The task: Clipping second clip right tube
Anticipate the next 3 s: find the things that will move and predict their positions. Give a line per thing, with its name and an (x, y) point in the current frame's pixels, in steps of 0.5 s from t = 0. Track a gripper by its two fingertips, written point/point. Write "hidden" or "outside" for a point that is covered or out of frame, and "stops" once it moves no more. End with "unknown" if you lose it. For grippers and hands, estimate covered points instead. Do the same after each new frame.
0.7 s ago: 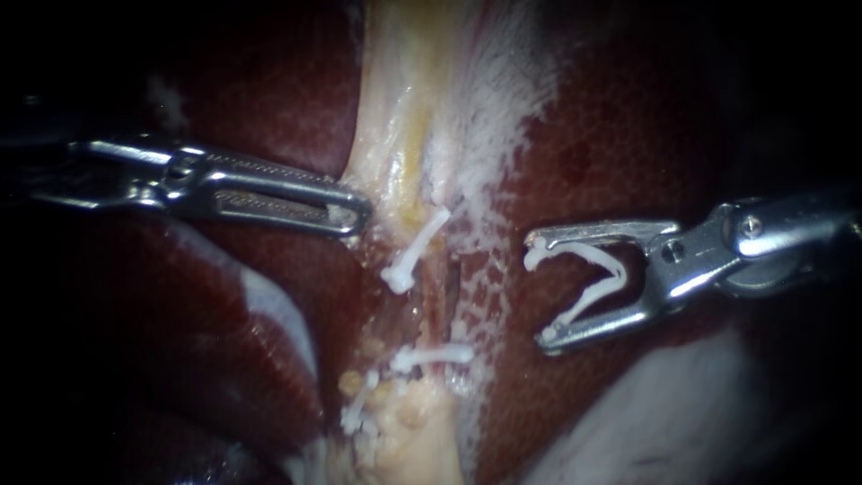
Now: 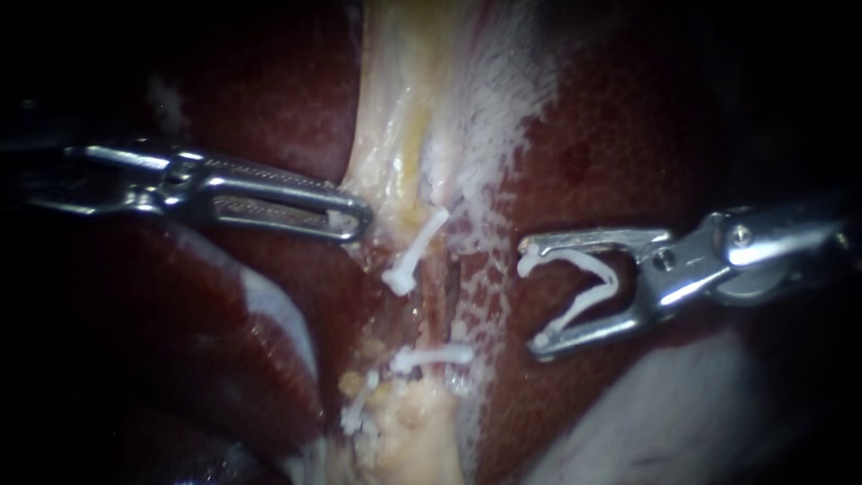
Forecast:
white surgical clip: (571, 290) (527, 339) (486, 353) (445, 367) (418, 374) (414, 370) (419, 366)
pale yellowish gallbladder tissue: (407, 125) (377, 135) (371, 137) (366, 140) stops
left gripper: (369, 214)/(362, 230) (312, 199)/(306, 217) (301, 202)/(294, 219) (290, 205)/(283, 222) stops
right gripper: (521, 247)/(532, 352) (480, 299)/(488, 397) (444, 319)/(447, 410) (409, 338)/(406, 423) (386, 351)/(377, 426) (382, 354)/(370, 412) (384, 364)/(376, 391)

